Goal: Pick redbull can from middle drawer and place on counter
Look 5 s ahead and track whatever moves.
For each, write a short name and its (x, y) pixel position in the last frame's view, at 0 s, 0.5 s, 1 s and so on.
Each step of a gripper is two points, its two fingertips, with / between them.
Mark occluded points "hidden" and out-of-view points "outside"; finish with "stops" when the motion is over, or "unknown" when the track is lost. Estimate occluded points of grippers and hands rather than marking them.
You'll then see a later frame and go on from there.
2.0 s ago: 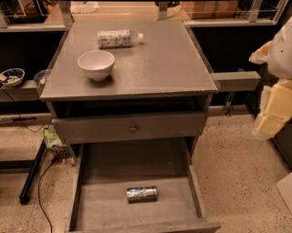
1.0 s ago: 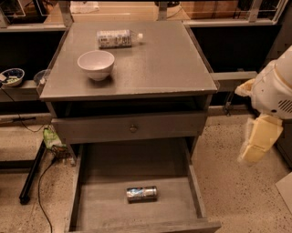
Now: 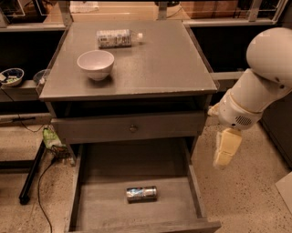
robot gripper: (219, 167)/(209, 113) (214, 164)/(205, 115) (209, 172)/(199, 124) (203, 184)/(192, 136) (197, 191)/(184, 147) (192, 196)/(180, 153) (189, 194)/(180, 151) (185, 190)/(179, 148) (181, 194)/(177, 151) (176, 200)/(174, 155) (172, 201)/(170, 158)

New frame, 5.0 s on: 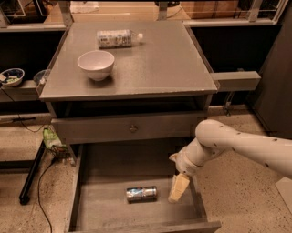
Red Bull can: (142, 194) (142, 194) (142, 194) (142, 194) (142, 194) (142, 194) (142, 194) (142, 194) (142, 194) (141, 196) (140, 201)
robot gripper: (172, 201)/(170, 158) (163, 200)/(161, 159) (156, 201)/(154, 162) (150, 202)/(147, 165) (146, 203)/(145, 166) (144, 205)/(146, 166) (143, 205)/(146, 166) (143, 212)/(146, 173) (143, 216)/(145, 178) (142, 216)/(144, 183) (139, 209)/(141, 193)

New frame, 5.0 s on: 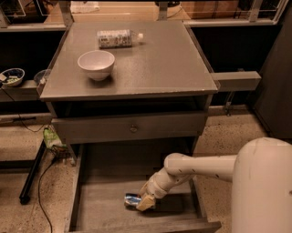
Red Bull can: (140, 201) (140, 201) (140, 204) (139, 202) (139, 197) (138, 182) (138, 167) (139, 161) (141, 147) (147, 133) (162, 119)
robot gripper: (139, 209)/(141, 193) (139, 209)/(141, 193) (139, 212)/(140, 196) (138, 210)/(139, 194) (137, 205)/(139, 188) (137, 190)/(138, 173) (137, 176)/(137, 158) (138, 170)/(138, 152) (140, 158)/(140, 137) (146, 145)/(146, 122) (159, 131)/(160, 108)

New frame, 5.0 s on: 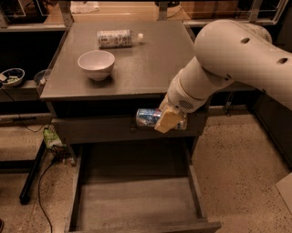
Red Bull can: (162, 119) (161, 115) (159, 102) (159, 86) (159, 86) (160, 83) (162, 75) (162, 74) (163, 73) (162, 74) (159, 82)
robot gripper: (159, 131)/(160, 108) (159, 126)/(160, 104) (157, 113)/(158, 91) (156, 97)/(158, 76) (157, 97)/(159, 76) (158, 93)/(159, 73) (159, 83)/(162, 66) (160, 83)/(162, 65) (161, 82)/(163, 65) (160, 82)/(164, 60) (160, 89)/(168, 55)

